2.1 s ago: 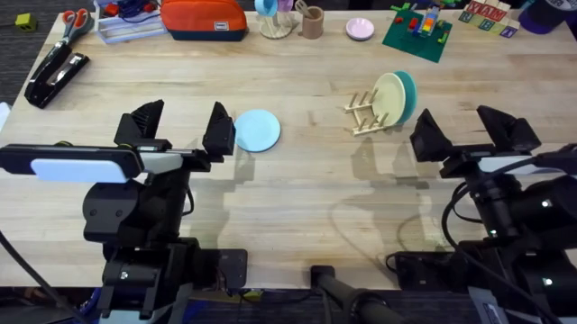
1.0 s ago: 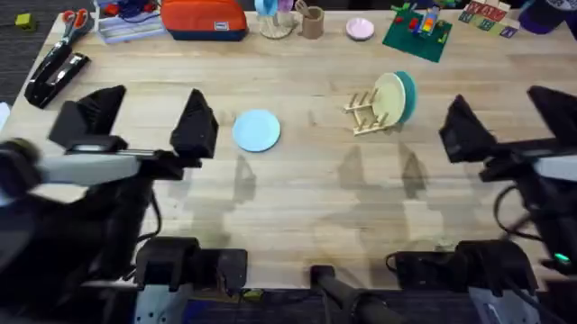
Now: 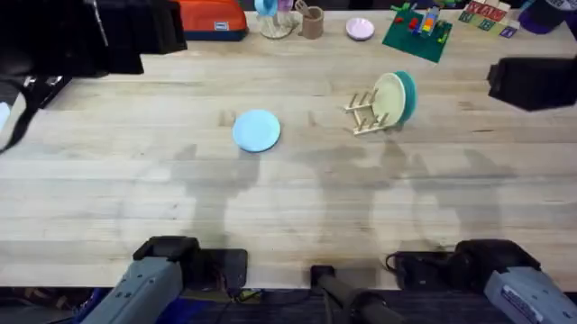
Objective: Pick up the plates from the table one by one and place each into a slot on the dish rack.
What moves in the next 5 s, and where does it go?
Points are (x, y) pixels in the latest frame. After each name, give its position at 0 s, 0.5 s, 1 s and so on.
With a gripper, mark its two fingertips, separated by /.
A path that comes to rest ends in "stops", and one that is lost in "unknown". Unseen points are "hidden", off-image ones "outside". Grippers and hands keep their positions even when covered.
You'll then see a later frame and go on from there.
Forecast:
robot's left gripper: (80, 24)/(163, 25) (90, 24)/(169, 25) (129, 24)/(129, 24) (156, 32)/(156, 32) (200, 54)/(200, 54) (206, 63)/(206, 63) (232, 108)/(232, 108) (241, 122)/(241, 122) (241, 130)/(241, 130) (248, 125)/(248, 125) (248, 125)/(248, 125)
robot's right gripper: (499, 68)/outside (493, 58)/(569, 48) stops

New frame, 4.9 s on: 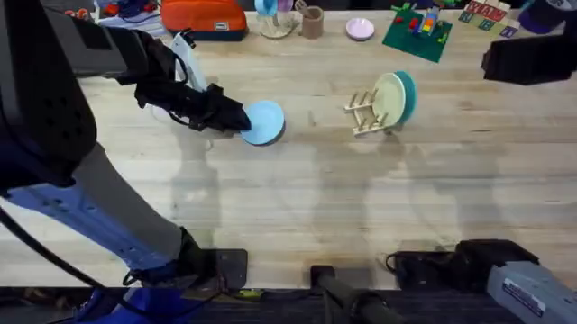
robot's left gripper: (248, 125)/(248, 125) (248, 125)/(248, 125) (248, 125)/(248, 125) (234, 115)/(234, 115) (232, 108)/(232, 108) (238, 122)/(238, 121) stops
robot's right gripper: (492, 58)/(569, 48) (492, 58)/(569, 48) (492, 58)/(569, 48) (492, 58)/(569, 48) (492, 58)/(569, 48) (492, 58)/(569, 48) (485, 58)/(557, 48) (402, 62)/(443, 62) (316, 76)/(353, 80) (271, 108)/(307, 111) (255, 118)/(289, 123)

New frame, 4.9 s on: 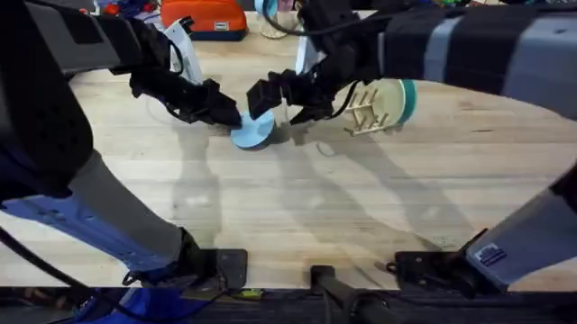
light blue plate: (252, 127) (252, 127) (252, 127) (250, 125) (248, 125) (250, 125) (282, 96) (334, 79) (376, 76) (389, 82) (390, 83)
robot's left gripper: (238, 121)/(238, 121) (238, 121)/(238, 121) (238, 121)/(238, 121) (238, 121)/(238, 121) (237, 120)/(237, 120) (226, 108)/(226, 108) (213, 94)/(213, 94) (198, 95)/(198, 95) (190, 94)/(193, 94) (169, 95)/(216, 97) (169, 96)/(217, 99)
robot's right gripper: (257, 115)/(291, 120) (249, 120)/(283, 125) (246, 116)/(280, 124) (258, 123)/(268, 126) (257, 120)/(257, 120) (254, 120)/(254, 120) (286, 94)/(286, 94) (356, 65)/(356, 65) (388, 68)/(388, 68) (395, 74)/(395, 74) (393, 77)/(393, 77)

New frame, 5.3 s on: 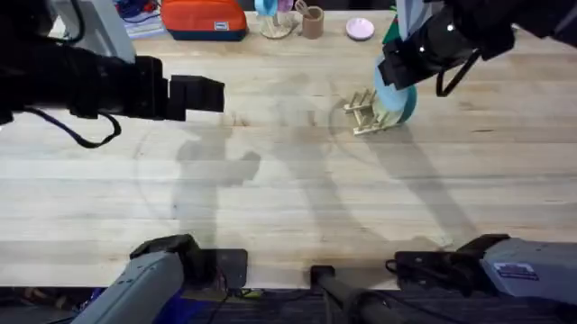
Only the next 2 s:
light blue plate: (391, 84) (385, 91) (380, 99) stops
robot's right gripper: (398, 75)/(398, 75) (394, 79)/(394, 79) (384, 92)/(385, 92) (380, 94)/(389, 91) (383, 87)/(393, 82)

